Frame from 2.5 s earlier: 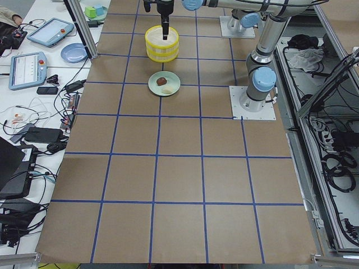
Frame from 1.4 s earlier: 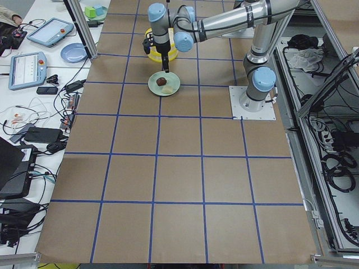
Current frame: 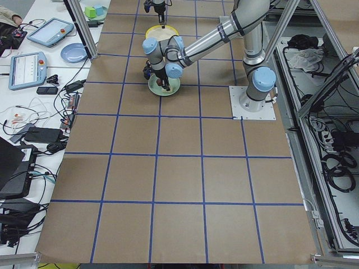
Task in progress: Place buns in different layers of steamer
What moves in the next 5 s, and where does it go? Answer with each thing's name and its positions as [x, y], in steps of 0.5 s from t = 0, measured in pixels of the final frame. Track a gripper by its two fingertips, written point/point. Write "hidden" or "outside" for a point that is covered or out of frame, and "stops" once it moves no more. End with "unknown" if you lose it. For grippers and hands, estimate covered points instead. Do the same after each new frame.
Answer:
white bun: [167, 90] [163, 81] [160, 72] [159, 63] [161, 56] [164, 48] hidden hidden hidden hidden hidden
yellow steamer layer: [162, 40] [166, 25] [169, 11] [172, 2] [174, 1] [176, 0] [173, 6] [170, 13] [167, 19] [165, 28] [164, 37]
left gripper: [168, 91]/[167, 87] [164, 81]/[164, 78] [160, 72]/[160, 69] [160, 63]/[159, 61] [163, 56]/[162, 53] [166, 49]/[165, 46] [165, 60]/[165, 56] [165, 72]/[164, 68] [164, 83]/[163, 79] [162, 83]/[162, 79] [161, 83]/[160, 80]
right gripper: [163, 29]/[163, 25] outside outside outside outside outside outside outside [167, 9]/[167, 6] [165, 17]/[165, 14] [163, 25]/[163, 22]

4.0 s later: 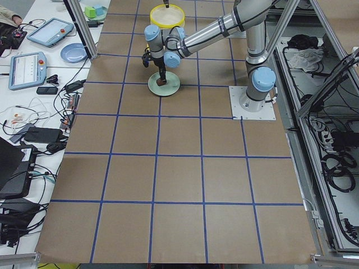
brown bun: [162, 81] [161, 81] [161, 82] [160, 76] [158, 64] [161, 47] [163, 40] [164, 39] [164, 40] [165, 42] [165, 43]
yellow steamer layer: [167, 19] [166, 27] [164, 36] [163, 40] stops
left gripper: [164, 83]/[163, 78] [162, 83]/[162, 79] [161, 83]/[161, 80] [159, 78]/[159, 74] [157, 65]/[157, 62] [162, 49]/[162, 45] [164, 42]/[164, 38] stops
right gripper: [167, 8]/[167, 6] [165, 16]/[165, 14] [164, 25]/[164, 21] [163, 29]/[163, 26] outside outside outside outside outside outside outside

